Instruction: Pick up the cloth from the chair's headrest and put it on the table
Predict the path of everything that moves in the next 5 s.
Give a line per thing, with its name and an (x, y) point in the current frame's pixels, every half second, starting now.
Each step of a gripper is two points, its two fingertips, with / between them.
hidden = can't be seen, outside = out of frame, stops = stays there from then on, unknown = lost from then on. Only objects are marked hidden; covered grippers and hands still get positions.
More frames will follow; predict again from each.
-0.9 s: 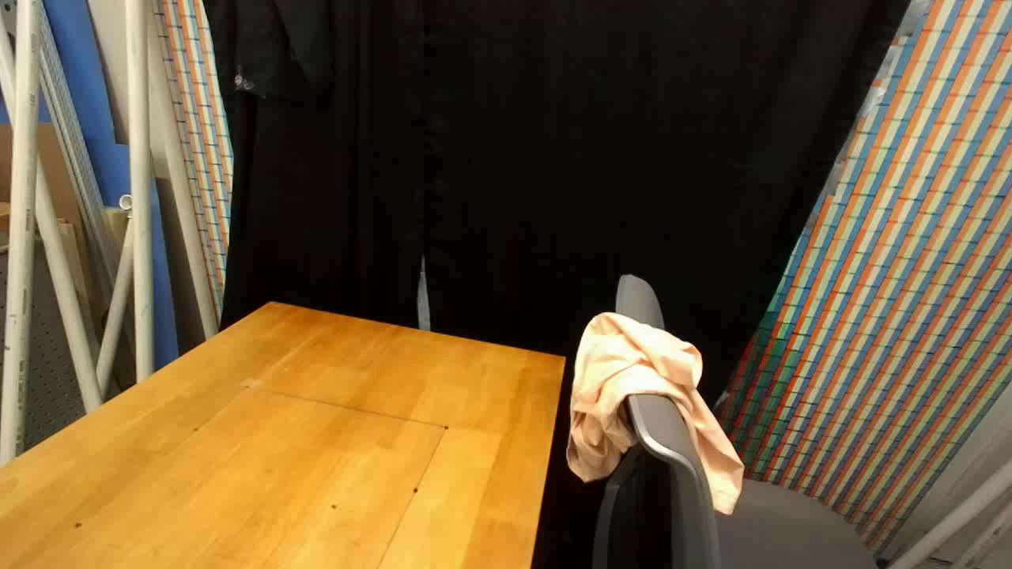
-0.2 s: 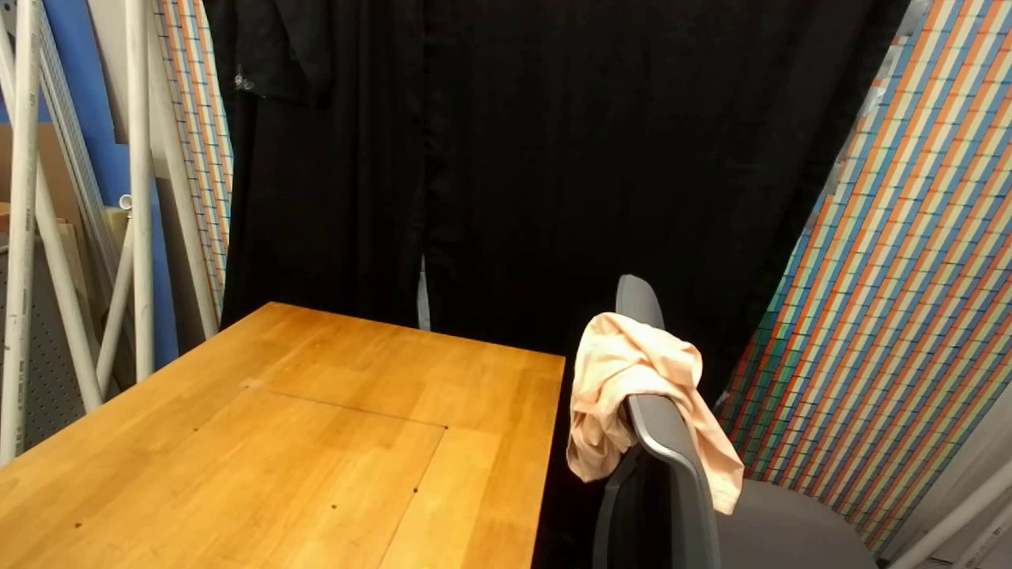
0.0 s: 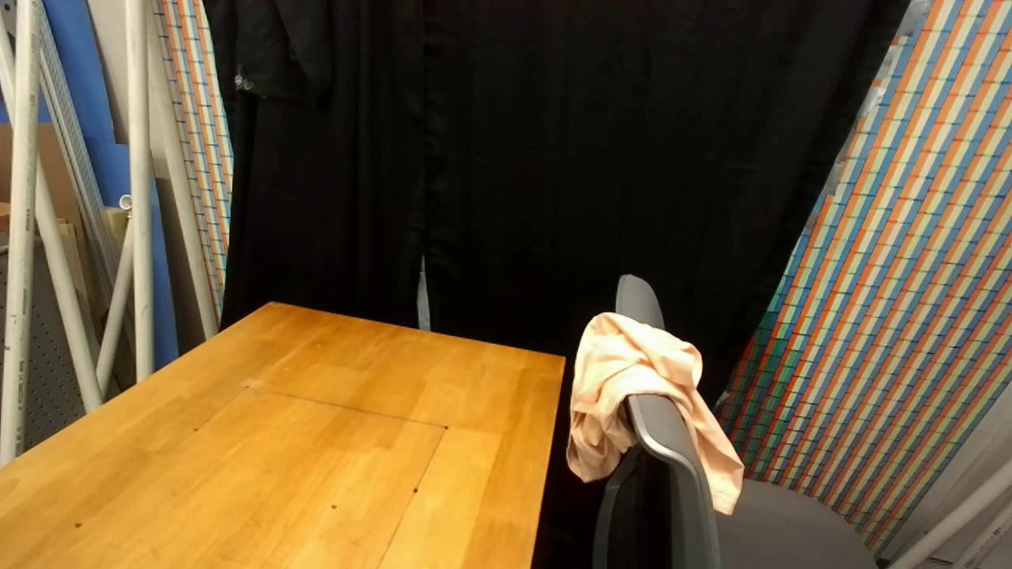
peach cloth: (648, 398) (648, 398) (648, 398) (648, 398) (648, 398) (648, 398) (649, 399) (650, 402) (650, 402) (648, 393) (643, 363)
gripper: outside outside (971, 358)/(959, 403) (829, 301)/(838, 346) (742, 282)/(772, 325) (701, 317)/(744, 356) (661, 336)/(709, 374) (645, 347)/(703, 378) (658, 359)/(684, 370) (654, 347)/(658, 350) (651, 325)/(655, 329)

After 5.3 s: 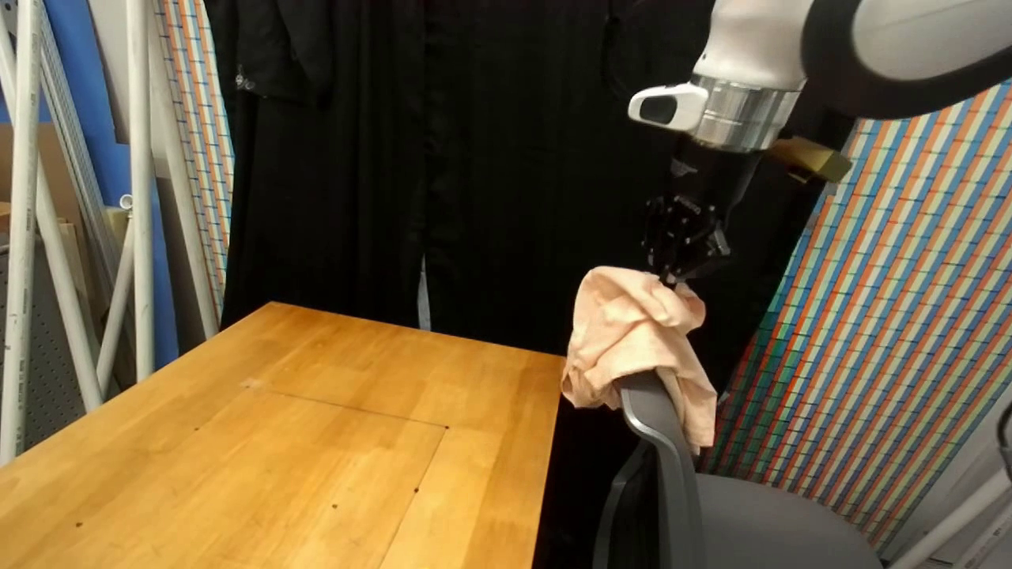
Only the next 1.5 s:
peach cloth: (640, 348) (667, 317) (613, 360) (559, 410)
gripper: (658, 290)/(661, 294) (725, 230)/(732, 236) (640, 256)/(647, 263) (511, 343)/(516, 349)

